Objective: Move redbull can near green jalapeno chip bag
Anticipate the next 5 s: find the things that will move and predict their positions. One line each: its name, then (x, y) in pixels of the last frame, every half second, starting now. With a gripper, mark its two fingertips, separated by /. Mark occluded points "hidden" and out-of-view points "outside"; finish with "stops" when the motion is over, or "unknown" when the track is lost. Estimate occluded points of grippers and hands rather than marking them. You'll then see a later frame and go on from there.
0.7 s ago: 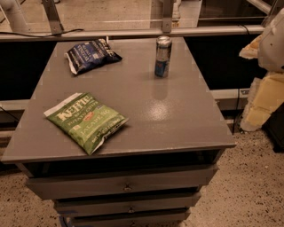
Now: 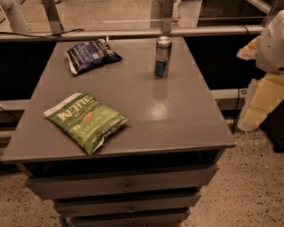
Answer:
redbull can: (163, 57) (163, 57) (163, 57) (163, 57) (163, 57) (163, 57) (163, 56) (164, 55) (165, 53) (162, 53) (154, 57)
robot gripper with yellow fingers: (242, 127)/(238, 55) (215, 115)/(215, 52) (194, 100)/(201, 46) (178, 84)/(192, 38) (161, 69)/(182, 31) (155, 66)/(174, 37) (157, 62)/(165, 51) (157, 59)/(166, 49) (158, 57)/(166, 48) (154, 58)/(163, 49) (145, 62)/(154, 52)

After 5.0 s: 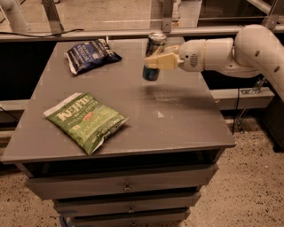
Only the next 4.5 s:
redbull can: (154, 57) (138, 71) (127, 88) (117, 94) (112, 97) (108, 99) stops
green jalapeno chip bag: (86, 121) (86, 121) (86, 121) (82, 123) (79, 124) (77, 124) stops
robot gripper with yellow fingers: (145, 62)/(154, 52) (129, 77)/(139, 66) (118, 94)/(128, 81) (108, 102)/(117, 88) (103, 106)/(111, 91) (99, 108)/(108, 93) (97, 116)/(107, 91) (104, 123)/(115, 86) (124, 123)/(135, 79) (148, 110)/(156, 66)

